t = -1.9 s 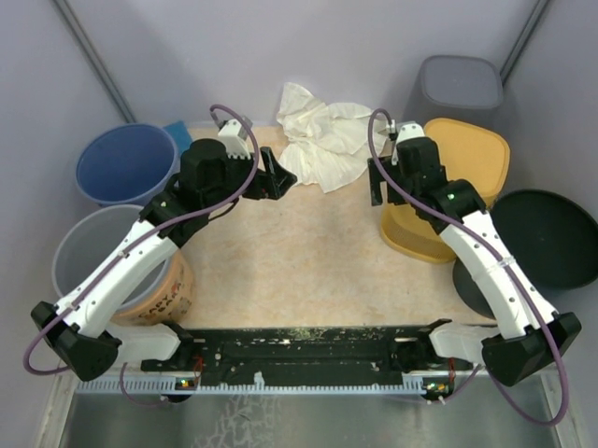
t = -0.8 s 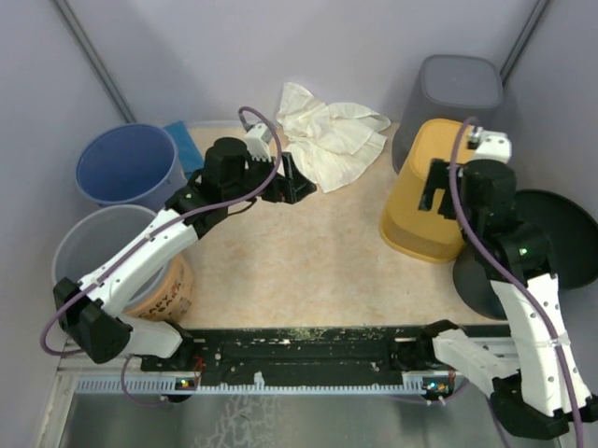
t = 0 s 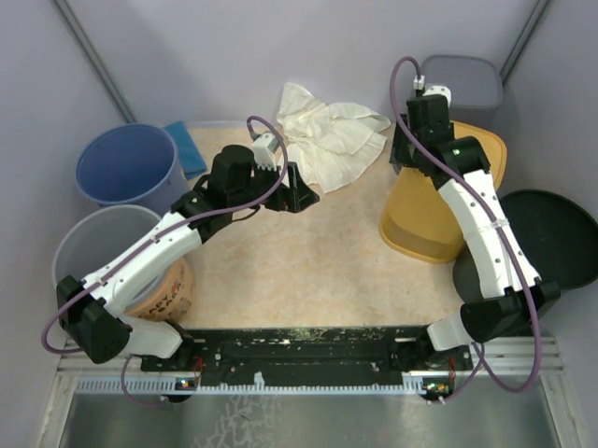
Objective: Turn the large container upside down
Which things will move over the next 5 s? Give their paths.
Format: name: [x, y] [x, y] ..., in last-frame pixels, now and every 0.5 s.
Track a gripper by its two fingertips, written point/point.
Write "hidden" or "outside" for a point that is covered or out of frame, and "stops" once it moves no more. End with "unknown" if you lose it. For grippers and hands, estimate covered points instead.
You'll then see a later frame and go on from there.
yellow bin: [443, 189] [443, 189] [443, 189] [433, 183] [426, 189] [429, 188] [453, 183] [461, 183] stops
robot's left gripper: [295, 193]/[318, 198] [294, 196]/[317, 200] [293, 197]/[317, 202] [292, 200]/[316, 204] [293, 201]/[316, 204] [274, 202]/[298, 201] [268, 199]/[293, 199] [269, 200]/[294, 200] [270, 196]/[295, 196] [242, 143]/[275, 145] [175, 149]/[211, 144]
robot's right gripper: [401, 153]/[422, 155] [403, 153]/[419, 153] [406, 152]/[416, 151] [390, 152]/[391, 152] [398, 174]/[412, 170] [362, 170]/[377, 165] [399, 174]/[414, 173] [388, 173]/[404, 172] [395, 171]/[411, 172] [362, 171]/[386, 169] [358, 198]/[386, 195]

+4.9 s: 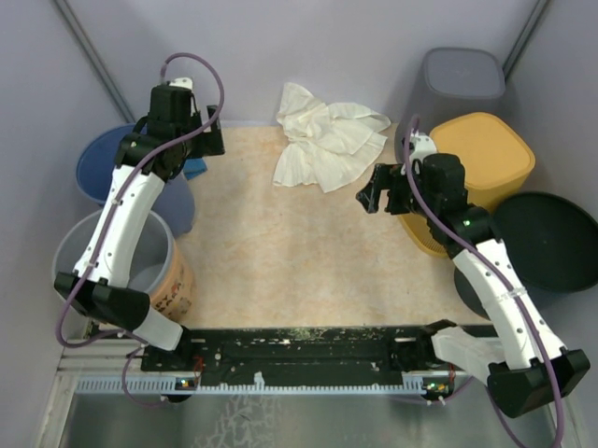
blue bucket: [136, 178] [136, 180] [148, 179] [254, 179] [308, 219] [328, 250] [329, 247] [329, 246] [328, 244] [327, 234] [332, 224]
robot's left gripper: [181, 147]/[217, 143] [150, 152]/[186, 145] [187, 161]/[187, 161] [275, 135]/[275, 135] [307, 193]/[307, 192] [308, 199]/[317, 197] [292, 198]/[304, 202] [298, 201]/[298, 201] [299, 199]/[299, 199] [299, 189]/[299, 189] [310, 170]/[310, 170]
robot's right gripper: [358, 195]/[387, 192] [355, 202]/[382, 200] [356, 205]/[383, 203] [364, 203]/[393, 202] [408, 182]/[445, 183] [374, 224]/[403, 228] [371, 258]/[394, 270] [363, 287]/[382, 295] [355, 282]/[370, 289] [353, 267]/[368, 274] [344, 231]/[353, 232]

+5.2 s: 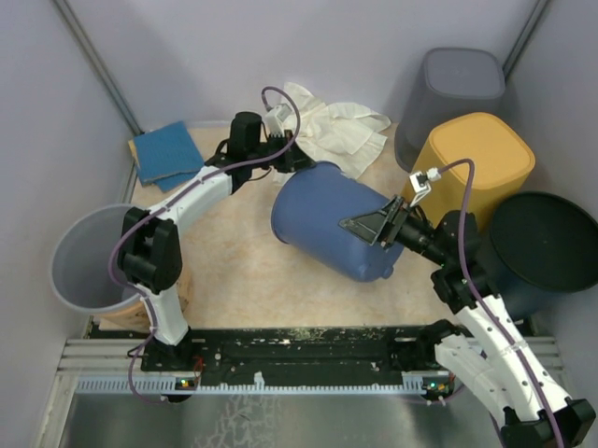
blue bucket: [336, 220] [340, 217] [335, 231] [343, 236] [342, 241] [337, 229] [325, 196] [352, 165] [365, 155] stops
round grey bucket: [115, 262] [114, 262] [114, 262] [114, 262] [114, 262] [114, 262] [114, 262] [114, 262] [114, 262] [110, 265] [100, 271]
orange bucket: [133, 277] [131, 277] [131, 277] [131, 277] [131, 277] [131, 277] [131, 277] [131, 277] [131, 277] [127, 279] [118, 285]
robot's left gripper: [315, 167]/[315, 167] [300, 188]/[300, 188] [294, 215]/[294, 215] [277, 195]/[287, 194] [244, 211]/[258, 213] [254, 218]/[268, 220] [267, 217]/[278, 215] [324, 170]/[335, 167] [277, 139]/[302, 143] [172, 214]/[210, 208] [163, 237]/[199, 226]
robot's right gripper: [341, 220]/[350, 220] [370, 208]/[393, 207] [377, 218]/[404, 219] [381, 226]/[411, 224] [370, 277]/[395, 266] [348, 252]/[368, 256] [354, 196]/[377, 206] [400, 201]/[433, 202] [401, 210]/[436, 210] [366, 202]/[397, 199] [361, 204]/[391, 201]

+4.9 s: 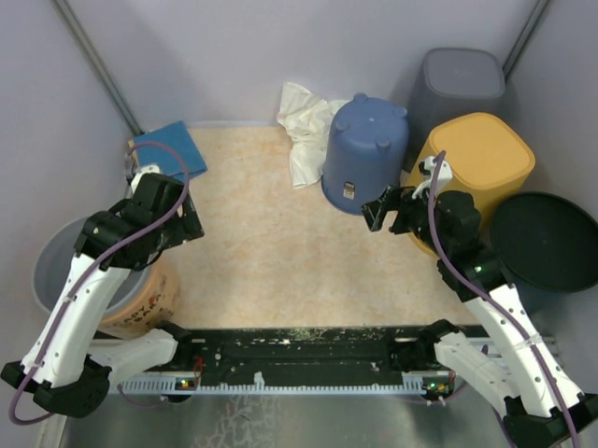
round grey bucket: [100, 271] [100, 271] [103, 268] [116, 260] [194, 223] [220, 214] [223, 215] [223, 212] [224, 202] [209, 169] [181, 119]
orange bucket: [118, 285] [118, 285] [120, 283] [131, 275] [204, 238] [232, 228] [234, 229] [235, 227] [236, 226] [240, 213] [247, 190]
robot's left gripper: [158, 239]/[195, 227] [154, 217]/[193, 205] [144, 255]/[177, 244] [173, 237]/[173, 237] [246, 215]/[246, 215] [264, 212]/[264, 212] [268, 219]/[268, 219] [268, 217]/[268, 217] [271, 211]/[271, 211] [258, 172]/[258, 172] [198, 121]/[198, 121]
robot's right gripper: [361, 204]/[391, 201] [359, 204]/[388, 201] [356, 204]/[385, 201] [351, 207]/[378, 203] [317, 220]/[335, 220] [292, 213]/[300, 216] [275, 206]/[284, 209] [268, 203]/[276, 206] [276, 207]/[284, 210] [282, 212]/[290, 216] [266, 202]/[274, 206]

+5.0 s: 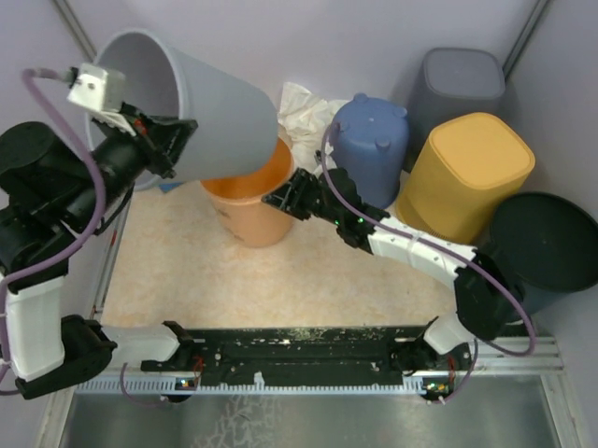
round grey bucket: [179, 116] [141, 118] [236, 152] [319, 237] [336, 244] [348, 248] [348, 245] [344, 232] [341, 219] [335, 214] [326, 204]
orange bucket: [248, 189] [224, 151] hidden [221, 150] stops
robot's left gripper: [194, 120]/[194, 120] [152, 124]/[152, 124] [247, 158]/[247, 158] [315, 222]/[315, 222] [314, 213]/[314, 213] [290, 223]/[311, 232] [292, 224]/[311, 234] [304, 221]/[304, 221] [286, 217]/[286, 217] [276, 227]/[276, 227] [267, 234]/[267, 234]
robot's right gripper: [264, 199]/[272, 203] [248, 180]/[259, 184] [369, 205]/[384, 208] [425, 210]/[446, 217] [397, 222]/[418, 226] [350, 237]/[370, 237] [349, 231]/[370, 233] [385, 242]/[411, 249] [398, 251]/[420, 261] [377, 226]/[395, 237] [360, 217]/[372, 224]

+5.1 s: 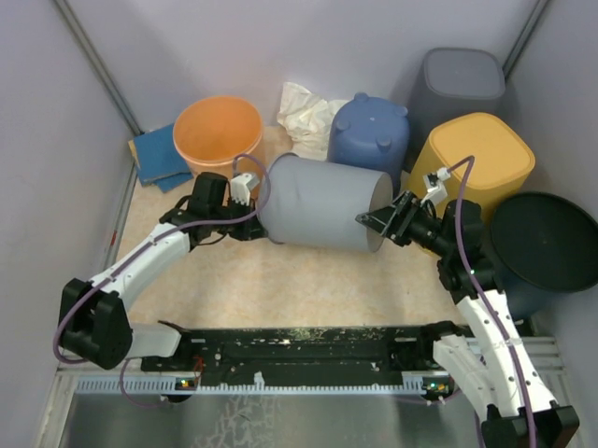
round grey bucket: [324, 203] [307, 210] [301, 223] [289, 243] [281, 259] [285, 261] [289, 262] [283, 252] [277, 243] [283, 262] [292, 273]
robot's left gripper: [267, 235]/[267, 235] [267, 244]/[267, 244] [248, 210]/[266, 216] [245, 188]/[270, 193] [248, 211]/[248, 211] [265, 221]/[265, 221] [251, 219]/[251, 218] [239, 215]/[240, 215] [230, 212]/[231, 212] [241, 258]/[242, 257] [264, 257]/[265, 256]
robot's right gripper: [357, 217]/[369, 222] [313, 232]/[324, 231] [356, 216]/[378, 220] [365, 232]/[388, 238] [355, 247]/[376, 254] [373, 246]/[396, 253] [370, 259]/[390, 267] [342, 259]/[355, 264] [324, 246]/[325, 247] [298, 222]/[299, 222] [306, 226]/[307, 226]

